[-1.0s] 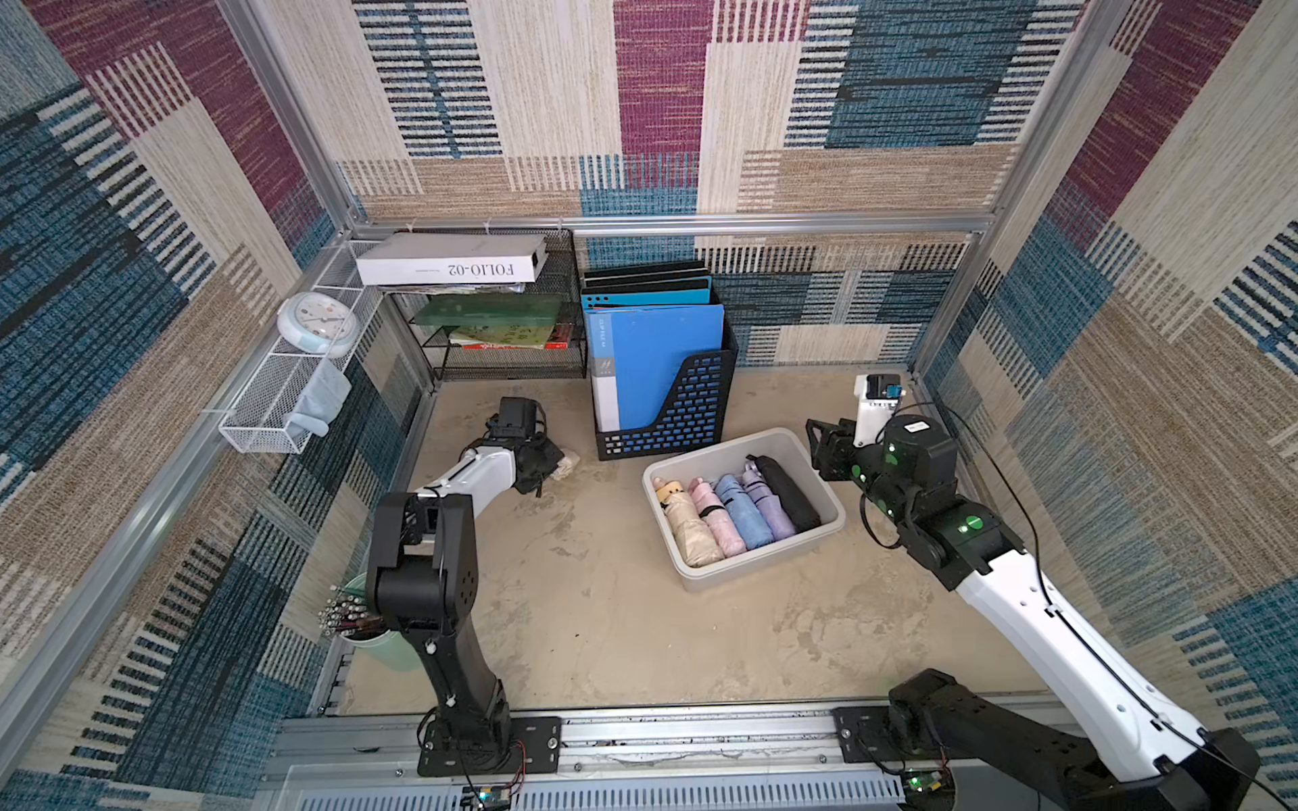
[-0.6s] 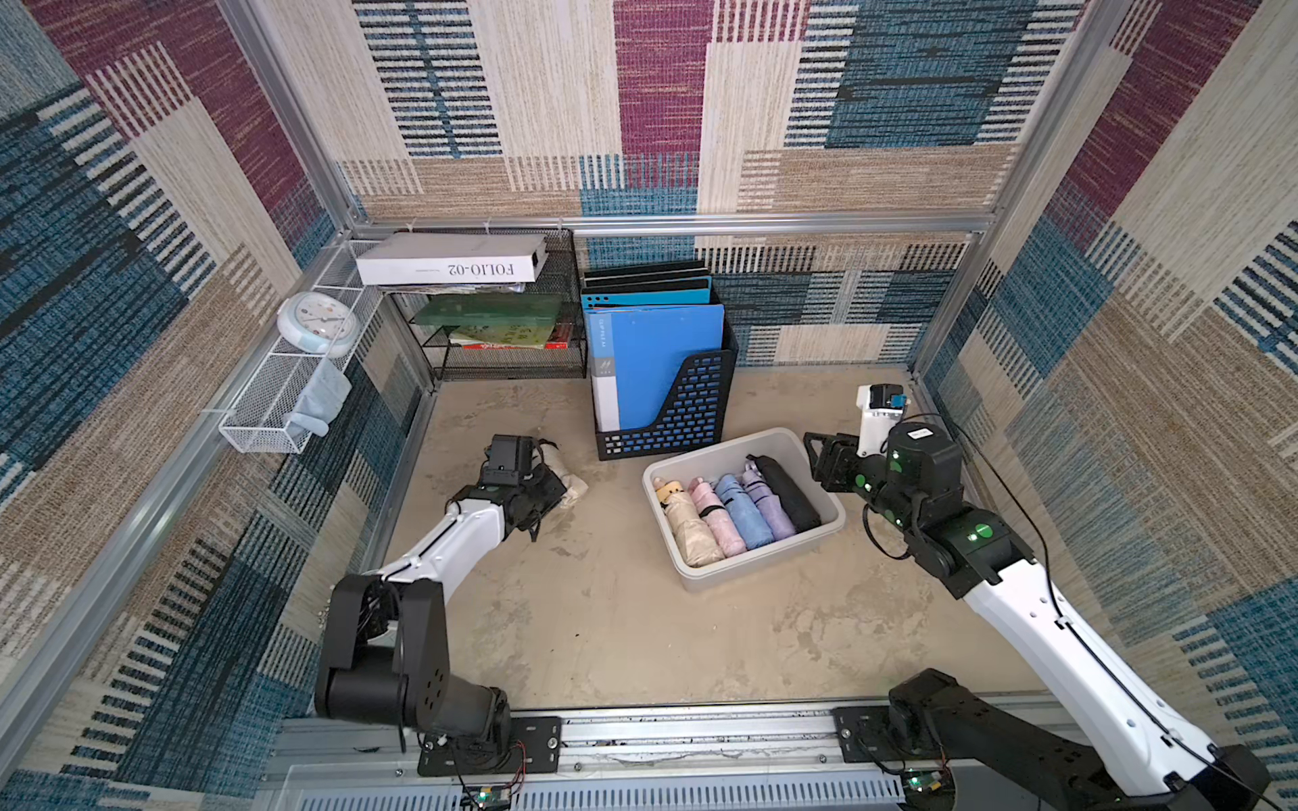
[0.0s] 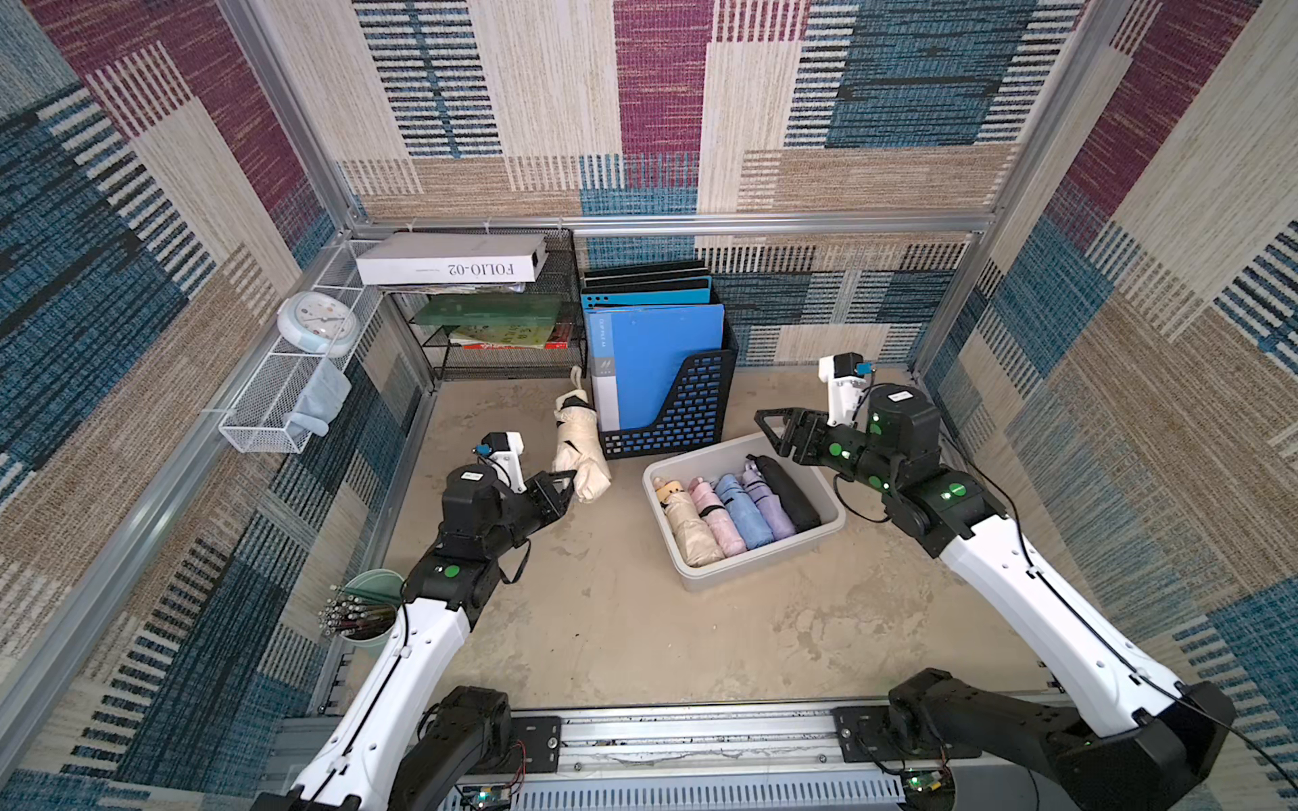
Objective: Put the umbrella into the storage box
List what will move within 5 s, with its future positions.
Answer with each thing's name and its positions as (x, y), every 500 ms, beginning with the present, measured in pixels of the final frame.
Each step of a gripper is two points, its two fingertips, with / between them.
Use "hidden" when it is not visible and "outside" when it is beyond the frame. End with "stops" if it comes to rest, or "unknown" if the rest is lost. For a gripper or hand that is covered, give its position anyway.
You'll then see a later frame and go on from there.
cream folded umbrella: (580, 444) (636, 446) (655, 445) (669, 445) (703, 456) (733, 492) (705, 513) (692, 523) (694, 521) (683, 527) (636, 546)
light grey storage box: (742, 507) (742, 507) (742, 507) (742, 507) (742, 507) (742, 507) (742, 507) (744, 507) (746, 508) (732, 517) (697, 537)
pink folded umbrella: (716, 517) (716, 517) (716, 517) (716, 517) (716, 517) (716, 517) hidden (717, 518) (719, 519) (705, 527) (669, 546)
blue folded umbrella: (742, 511) (742, 511) (742, 511) (742, 511) (742, 511) (742, 511) (742, 511) (742, 511) (743, 511) (731, 520) (696, 543)
purple folded umbrella: (767, 503) (767, 503) (767, 503) (767, 503) (767, 503) (767, 503) (767, 503) (767, 503) (767, 503) (756, 512) (723, 537)
black folded umbrella: (787, 493) (787, 493) (787, 493) (787, 493) (787, 493) (787, 493) (787, 493) (788, 493) (790, 495) (778, 505) (747, 530)
robot's left gripper: (574, 478)/(577, 476) (624, 480)/(627, 480) (652, 480)/(654, 480) (645, 475)/(659, 476) (626, 475)/(660, 473) (585, 496)/(630, 484) (553, 520)/(599, 500) (601, 520)/(643, 499) (653, 529)/(674, 516) (665, 524)/(671, 521) (610, 550)/(617, 547)
robot's right gripper: (757, 415)/(784, 418) (682, 429)/(700, 428) (660, 430)/(672, 434) (662, 426)/(667, 428) (705, 437)/(715, 438) (724, 478)/(735, 477) (692, 506)/(702, 505) (679, 516)/(700, 509) (722, 482)/(746, 475) (743, 479)/(768, 474) (768, 468)/(795, 465)

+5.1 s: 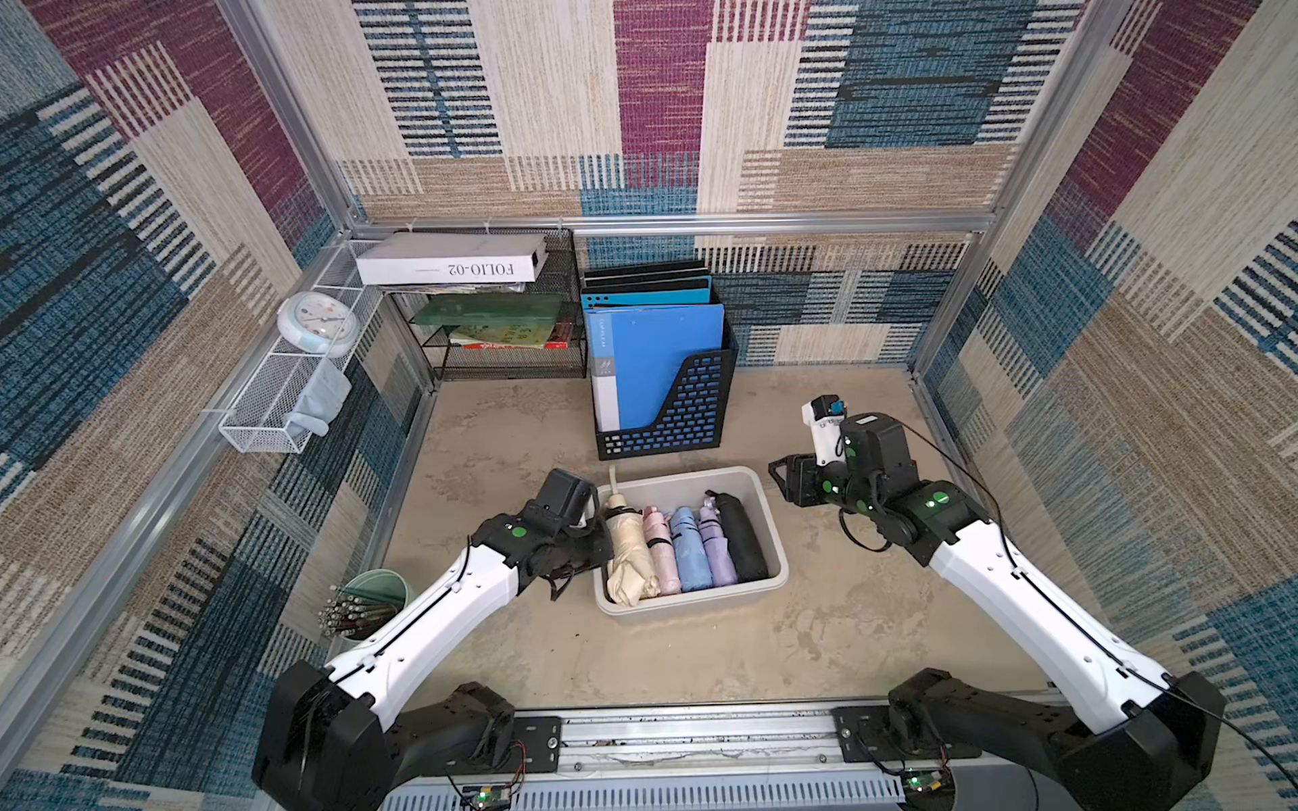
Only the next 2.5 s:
cream folded umbrella: (627, 549) (655, 538) (684, 529) stops
light grey storage box: (689, 541) (714, 532) (742, 522) stops
pink folded umbrella: (661, 549) (687, 539) (714, 529) stops
blue folded umbrella: (689, 547) (713, 538) (739, 527) stops
purple folded umbrella: (716, 541) (740, 535) (765, 523) stops
black folded umbrella: (740, 535) (764, 531) (789, 518) stops
robot's left gripper: (602, 552)/(609, 550) (647, 530)/(654, 528) (628, 520)/(654, 508) (544, 497)/(585, 484) (507, 494)/(551, 495) (496, 497)/(540, 496)
robot's right gripper: (770, 468)/(797, 465) (778, 466)/(805, 465) (807, 449)/(841, 452) (858, 449)/(895, 458) (865, 467)/(903, 475) (842, 479)/(892, 479)

